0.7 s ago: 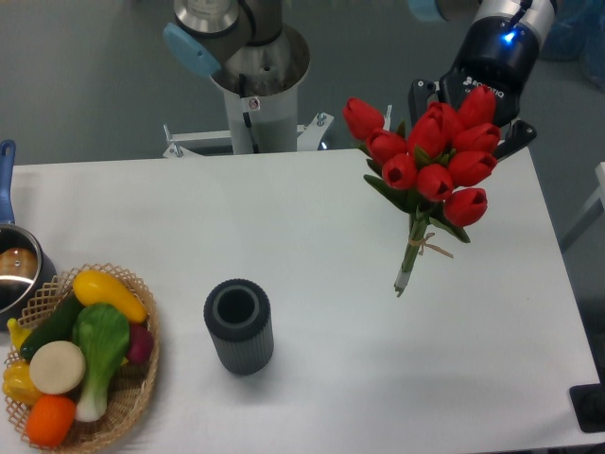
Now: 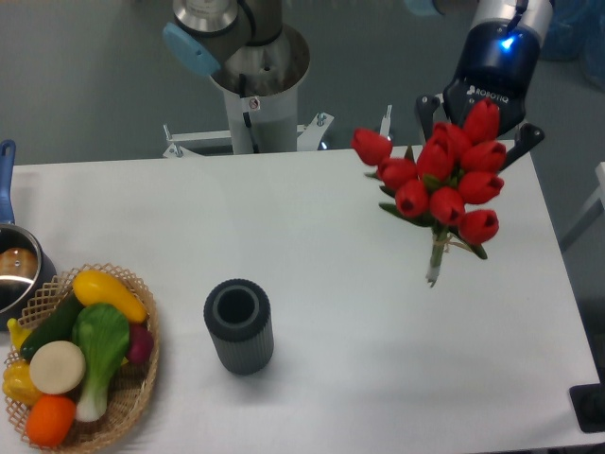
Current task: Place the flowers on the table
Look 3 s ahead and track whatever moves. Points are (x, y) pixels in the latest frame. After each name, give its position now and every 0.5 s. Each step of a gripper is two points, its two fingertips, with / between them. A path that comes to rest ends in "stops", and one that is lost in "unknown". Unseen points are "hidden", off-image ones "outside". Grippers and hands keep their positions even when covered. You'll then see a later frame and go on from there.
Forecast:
red tulip bouquet: (441, 185) (414, 238) (387, 290) (371, 322) (365, 332) (364, 339) (366, 342)
gripper: (458, 202)/(437, 195) (447, 253)/(430, 250) (406, 292)/(393, 288) (389, 322)/(378, 317) (374, 336)/(363, 330) (394, 348)/(355, 326) (423, 342)/(369, 326)

